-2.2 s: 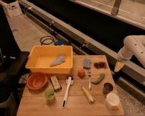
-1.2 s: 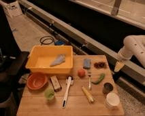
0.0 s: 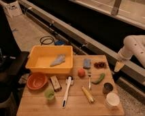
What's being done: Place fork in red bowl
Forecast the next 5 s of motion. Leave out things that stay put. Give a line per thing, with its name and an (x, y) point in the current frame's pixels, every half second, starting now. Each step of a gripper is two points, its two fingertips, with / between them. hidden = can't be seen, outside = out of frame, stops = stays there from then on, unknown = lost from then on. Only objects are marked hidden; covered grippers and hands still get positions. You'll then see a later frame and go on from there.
robot's right gripper: (115, 71)/(116, 58) (116, 71)/(115, 58) (108, 75)/(101, 61) (102, 80)/(91, 68) (101, 78)/(90, 67) (97, 79)/(86, 69) (97, 79)/(86, 69) (98, 76)/(88, 67) (98, 77)/(87, 69) (97, 78)/(85, 70) (98, 77)/(86, 70)

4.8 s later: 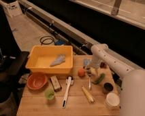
metal fork: (90, 80) (90, 80) (90, 80) (90, 81) (92, 81) (92, 80) (91, 69) (84, 59) (81, 57) (80, 57) (72, 56)
robot's right gripper: (97, 77)/(85, 70) (98, 77)/(86, 71) (96, 77)/(87, 73) (92, 75)/(90, 74) (93, 75)/(92, 74) (93, 72)/(93, 72) (95, 63)/(94, 63) (88, 52)/(88, 52) (85, 51)/(85, 51) (85, 50)/(84, 50) (76, 47)/(75, 47)

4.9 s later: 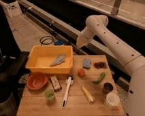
metal fork: (74, 55) (62, 60) (54, 64) (53, 65) (47, 67) (43, 71) (41, 73) (37, 74) (39, 73) (40, 72) (40, 72)
robot's right gripper: (78, 48)/(78, 47) (65, 50)/(64, 50) (56, 56)/(56, 56) (56, 56)/(56, 56) (48, 59)/(47, 59) (44, 63)/(44, 63) (44, 67)/(41, 65) (43, 69)/(31, 63) (43, 69)/(30, 63) (46, 66)/(32, 59) (47, 65)/(33, 58)

